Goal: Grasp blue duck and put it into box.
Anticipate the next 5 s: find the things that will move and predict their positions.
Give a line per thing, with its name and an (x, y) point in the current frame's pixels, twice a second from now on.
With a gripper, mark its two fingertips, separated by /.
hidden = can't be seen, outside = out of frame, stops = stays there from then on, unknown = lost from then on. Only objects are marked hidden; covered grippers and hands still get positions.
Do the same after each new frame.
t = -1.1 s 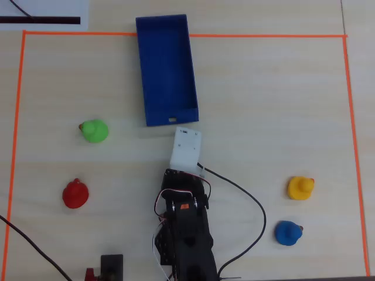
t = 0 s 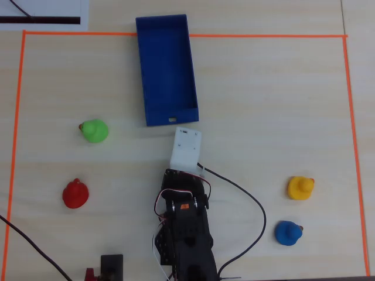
blue rubber duck: (288, 233) (288, 233) (288, 233) (288, 233) (288, 233) (288, 233) (288, 233) hidden hidden (271, 177) (197, 140)
gripper: (178, 173)/(178, 173) (178, 173)/(178, 173) (180, 173)/(179, 173) (204, 162)/(201, 160) (340, 184)/(326, 158) (354, 248)/(343, 223) (316, 248)/(306, 226) (305, 244)/(295, 223) (297, 247)/(295, 242) (294, 230)/(293, 228) (218, 118)/(217, 116)

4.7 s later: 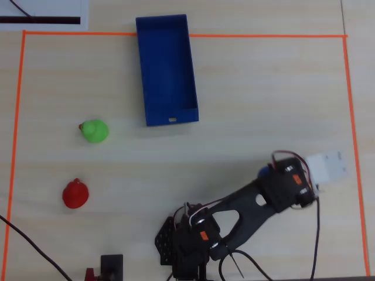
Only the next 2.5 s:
blue rubber duck: (271, 177) (148, 116) (149, 86) hidden (176, 62) (176, 66)
gripper: (285, 183)/(285, 181) (160, 103)/(159, 102) (156, 71)/(153, 69) (174, 55)/(161, 45) (180, 106)/(180, 106) (183, 156)/(183, 156)

